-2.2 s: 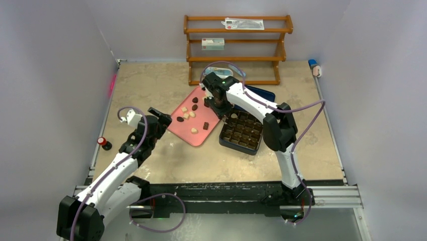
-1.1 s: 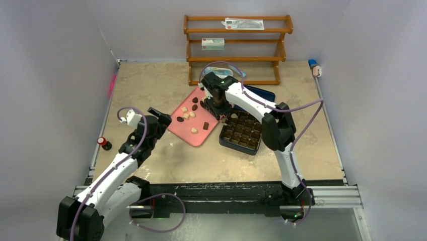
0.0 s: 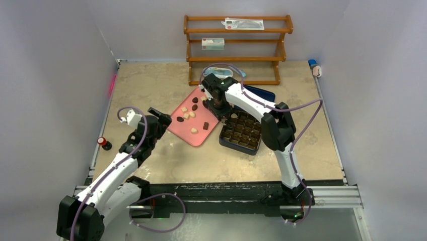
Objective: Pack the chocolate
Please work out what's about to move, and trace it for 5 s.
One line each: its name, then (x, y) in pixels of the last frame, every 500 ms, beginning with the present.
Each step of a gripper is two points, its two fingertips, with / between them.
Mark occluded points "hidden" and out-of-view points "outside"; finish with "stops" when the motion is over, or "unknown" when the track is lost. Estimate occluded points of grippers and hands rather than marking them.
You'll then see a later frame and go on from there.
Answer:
small tongs: (221, 116) (221, 119) (221, 122) (218, 121) (216, 122) stops
robot's right gripper: (220, 120)/(224, 117) (219, 120)/(222, 118) (217, 120)/(220, 118) (211, 120)/(214, 118) stops

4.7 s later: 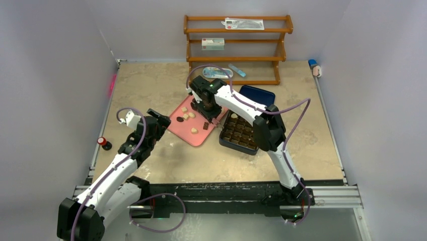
small tongs: (214, 121) (214, 122) (214, 122) (212, 123) (211, 123) (215, 124) (217, 126) (216, 128) (215, 130) (213, 130) (211, 130)
robot's right gripper: (211, 121)/(214, 118) (210, 123)/(213, 120) (210, 123)/(213, 120) (209, 123)/(212, 121) (210, 126)/(213, 123) (211, 124)/(214, 122) (212, 124)/(215, 122) (211, 129)/(214, 126) (211, 130)/(214, 127) (210, 133)/(213, 129) (207, 131)/(211, 127)

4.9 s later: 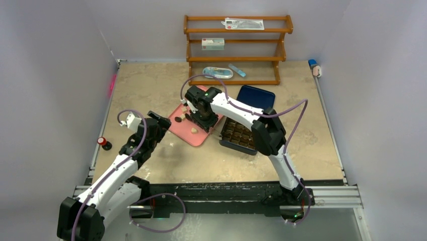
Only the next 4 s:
small tongs: (211, 130) (210, 130) (208, 129) (211, 129) (214, 130) (219, 134) (223, 140) (221, 143) (219, 145)
robot's right gripper: (208, 131)/(211, 127) (208, 131)/(211, 127) (209, 131)/(212, 127) (211, 132)/(213, 129) (211, 130)/(213, 127) (215, 131)/(218, 128) (218, 137)/(220, 134) (215, 144)/(218, 140) (214, 145)/(218, 140)

